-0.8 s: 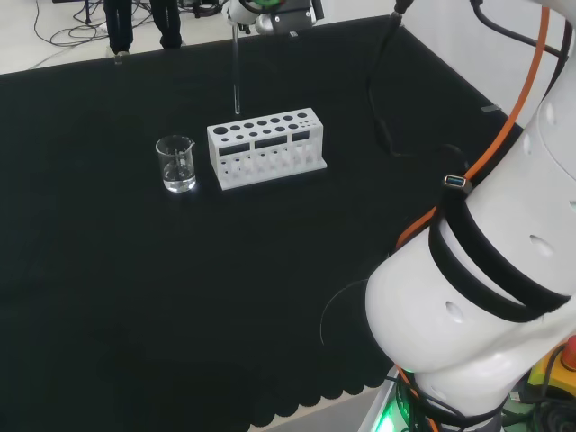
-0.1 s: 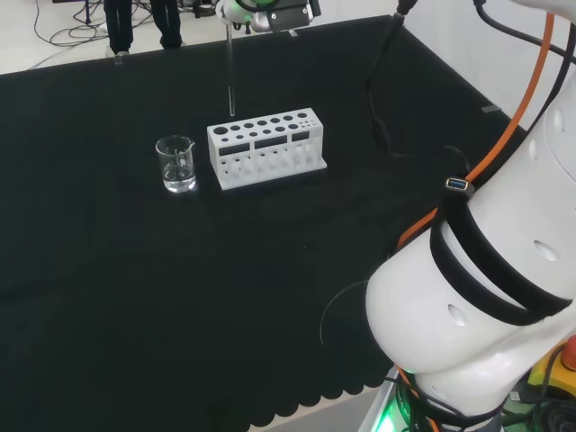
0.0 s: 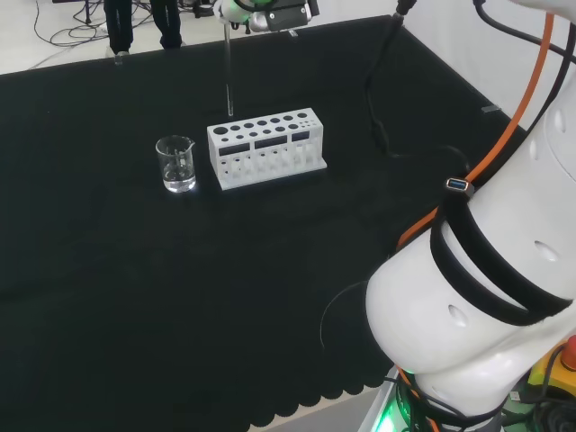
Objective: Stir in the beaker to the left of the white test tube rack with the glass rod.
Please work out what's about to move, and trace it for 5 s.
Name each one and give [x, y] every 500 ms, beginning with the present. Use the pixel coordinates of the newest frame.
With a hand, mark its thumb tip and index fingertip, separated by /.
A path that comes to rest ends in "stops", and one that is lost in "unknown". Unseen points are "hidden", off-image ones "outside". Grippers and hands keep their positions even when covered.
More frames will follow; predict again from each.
glass rod: [228, 59] [212, 58] [189, 63] [185, 72] [181, 81] [179, 87] [177, 93] [175, 98] [180, 108] [178, 120] [167, 124]
five-fingered robot hand: [229, 18]/[220, 16] [213, 15]/[205, 13] [190, 21]/[182, 19] [185, 31]/[177, 29] [181, 41]/[173, 39] [179, 48]/[171, 46] [177, 55]/[169, 53] [176, 61]/[168, 59] [182, 71]/[174, 69] [180, 82]/[172, 81] [167, 86]/[159, 84]

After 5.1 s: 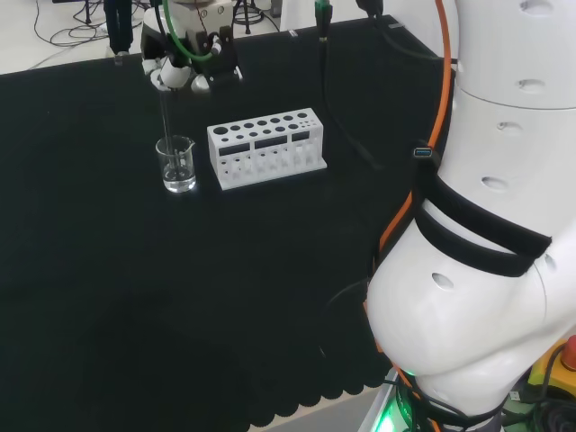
glass rod: [167, 122] [182, 112] [169, 128] [159, 129] [168, 123] [169, 123] [166, 124] [164, 126] [171, 130] [165, 136] [160, 130]
five-fingered robot hand: [166, 84]/[157, 82] [184, 75]/[176, 73] [169, 92]/[161, 90] [159, 91]/[150, 89] [169, 84]/[161, 82] [169, 84]/[161, 82] [166, 85]/[158, 83] [163, 86]/[155, 85] [171, 92]/[163, 90] [164, 100]/[156, 98] [160, 92]/[152, 90]

